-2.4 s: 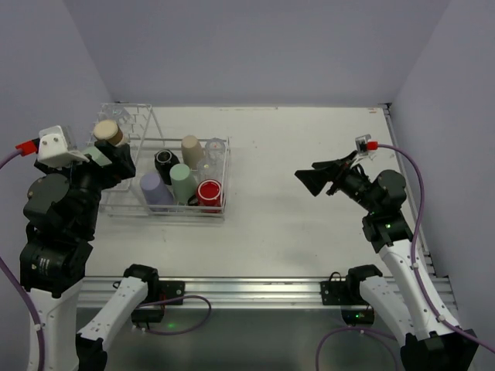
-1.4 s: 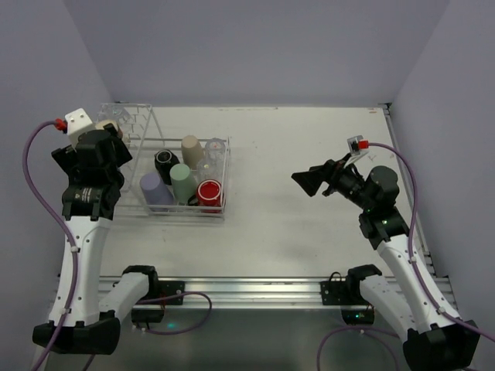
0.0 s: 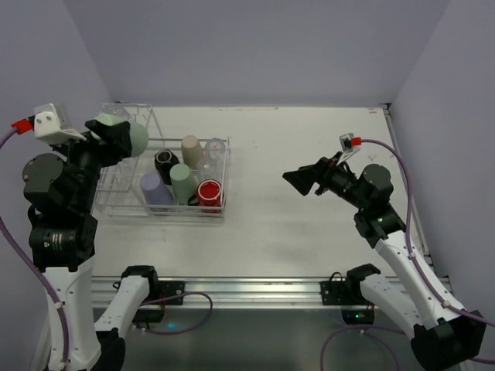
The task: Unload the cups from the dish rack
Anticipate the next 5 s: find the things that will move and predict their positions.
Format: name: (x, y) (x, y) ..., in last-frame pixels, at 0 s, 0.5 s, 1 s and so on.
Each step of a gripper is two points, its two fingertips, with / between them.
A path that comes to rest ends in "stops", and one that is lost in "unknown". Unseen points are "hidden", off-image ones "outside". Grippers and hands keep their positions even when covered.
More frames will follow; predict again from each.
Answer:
short green cup: (123, 134) (214, 154) (241, 160) (253, 151) (284, 126) (291, 135) (286, 144) stops
robot's left gripper: (103, 128)/(127, 122) (208, 145)/(216, 149) (232, 149)/(238, 154) (221, 148)/(237, 153) (186, 161)/(213, 168) (181, 171)/(209, 179) (177, 170)/(206, 177) (162, 153)/(193, 156) (92, 125)/(123, 109) (91, 138)/(120, 123) (98, 139)/(119, 128)
robot's right gripper: (284, 173)/(298, 169) (263, 170)/(268, 165) (253, 170)/(254, 166) (254, 156)/(254, 156) (281, 128)/(281, 128) (283, 138)/(283, 138) (280, 145)/(282, 144) (270, 142)/(282, 139) (268, 126)/(290, 119) (260, 133)/(280, 126) (257, 133)/(276, 125)

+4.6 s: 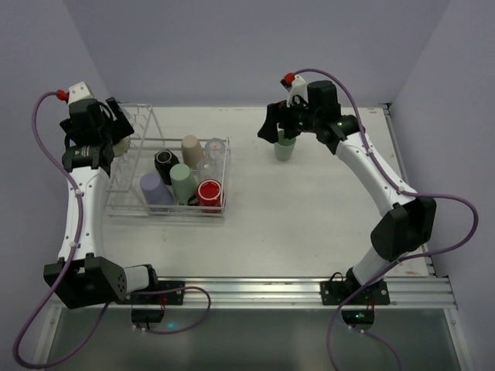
cream cup with brown band: (111, 138) (114, 137) (143, 136) (206, 149) (223, 154) (249, 154) (304, 150) (324, 143) (318, 145) stops
robot's left gripper: (95, 138)/(123, 124) (96, 139)/(117, 129) (126, 126)/(146, 121) (199, 143)/(207, 145) (216, 144)/(222, 150) (175, 139)/(198, 144) (165, 162)/(193, 166) (166, 164)/(194, 171) (164, 164)/(192, 169) (160, 149)/(190, 150) (112, 104)/(142, 90)
robot's right gripper: (259, 133)/(278, 126) (256, 133)/(275, 125) (252, 147)/(265, 144) (234, 163)/(235, 155) (229, 159)/(229, 158) (251, 151)/(251, 151) (315, 155)/(315, 155) (318, 143)/(319, 143) (309, 143)/(313, 144) (303, 131)/(318, 132) (299, 137)/(312, 138)

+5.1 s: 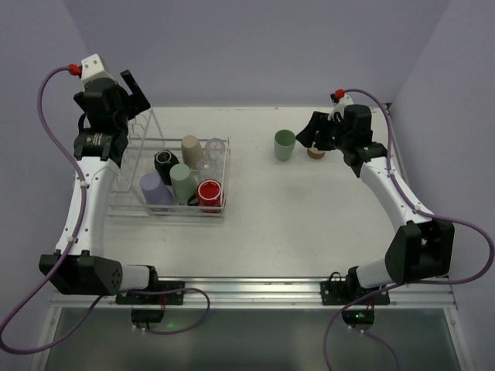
clear glass tumbler: hidden hidden hidden hidden (211, 133) (229, 140) (239, 148) (254, 156) (261, 163) (262, 168) (262, 168)
robot's left gripper: (110, 107)/(139, 93) (107, 120)/(130, 107) (112, 116)/(126, 109) (122, 109)/(136, 102) (209, 132)/(217, 132) (223, 137)/(228, 138) (225, 144)/(233, 145) (165, 144)/(193, 147) (172, 165)/(200, 170) (180, 167)/(206, 174) (168, 171)/(196, 171)
robot's right gripper: (298, 136)/(311, 137) (294, 134)/(307, 135) (291, 136)/(304, 136) (275, 139)/(288, 138) (251, 152)/(255, 148) (239, 155)/(242, 152) (236, 147)/(236, 147) (252, 158)/(252, 158) (254, 170)/(255, 170) (252, 172)/(260, 168) (246, 164)/(263, 158)

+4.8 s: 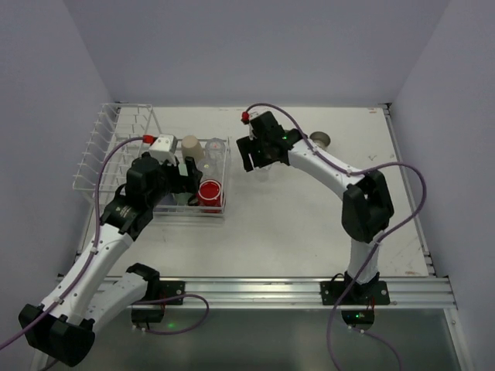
tall green cup: (183, 183) (183, 183) (183, 183) (182, 178) (197, 165) (216, 162) (231, 167) (261, 153) hidden (353, 138) (350, 143)
robot's left gripper: (174, 169)/(201, 173) (166, 173)/(194, 170) (172, 172)/(194, 169) (173, 167)/(192, 165) (176, 149)/(195, 148) (195, 148)/(208, 151) (207, 155)/(220, 161) (197, 157)/(217, 167) (195, 175)/(217, 188) stops
robot's right gripper: (246, 166)/(262, 160) (243, 183)/(257, 177) (242, 177)/(255, 171) (238, 179)/(250, 175) (228, 173)/(237, 169) (229, 173)/(235, 170) (236, 172)/(236, 171) (259, 158)/(260, 157) (340, 132)/(342, 133) (344, 130)/(345, 130) (338, 142)/(341, 142)

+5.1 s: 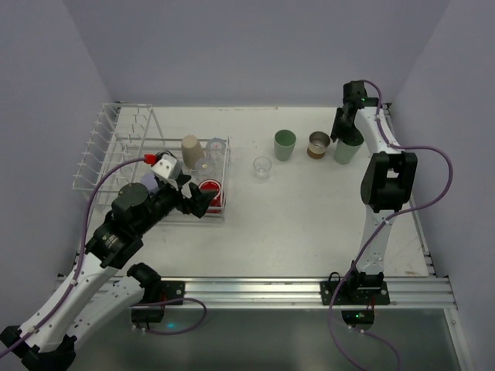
lavender cup: (157, 192) (157, 192) hidden (157, 192) (157, 192) (157, 192) (157, 191) (159, 186) (183, 164) (240, 155) (293, 150)
robot's left gripper: (193, 177)/(217, 191) (186, 174)/(212, 185) (167, 180)/(196, 180) (157, 150)/(188, 145) (147, 140)/(178, 141) (153, 144)/(183, 150) (153, 145)/(184, 152) (160, 144)/(190, 151) (176, 139)/(202, 150) (222, 138)/(238, 150) (253, 151)/(262, 157)
robot's right gripper: (336, 140)/(343, 142) (319, 124)/(331, 126) (267, 160)/(276, 157) (224, 184)/(230, 173) (165, 192)/(176, 170) (145, 191)/(159, 170) (145, 191)/(157, 174) (151, 189)/(163, 175) (172, 165)/(185, 149) (264, 147)/(273, 143) (307, 148)/(312, 143)

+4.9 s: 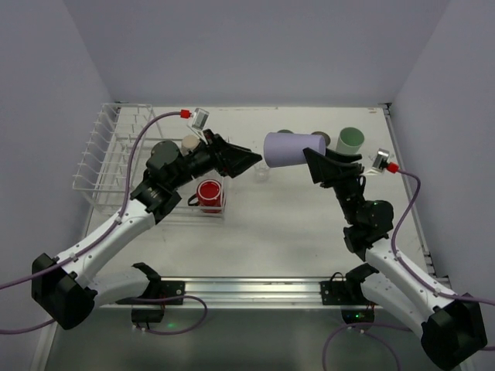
lavender cup: (294, 150) (283, 152) (273, 123) (292, 139) hidden hidden (283, 162) stops
robot's left gripper: (252, 151)/(261, 156) (278, 165)/(281, 168) (276, 137)/(278, 137) (294, 147)/(295, 148) (292, 169)/(293, 170) (288, 179)/(291, 182) (287, 172)/(296, 180) (289, 157)/(303, 170) (288, 151)/(305, 164) (284, 141)/(306, 157) (238, 124)/(269, 134)
robot's right gripper: (307, 148)/(311, 143) (297, 151)/(298, 146) (292, 152)/(302, 154) (334, 157)/(348, 162) (362, 159)/(368, 161) (357, 161)/(364, 163) (352, 162)/(360, 164) (349, 162)/(356, 164) (348, 163)/(355, 164) (346, 162)/(353, 163) (335, 161)/(342, 162)

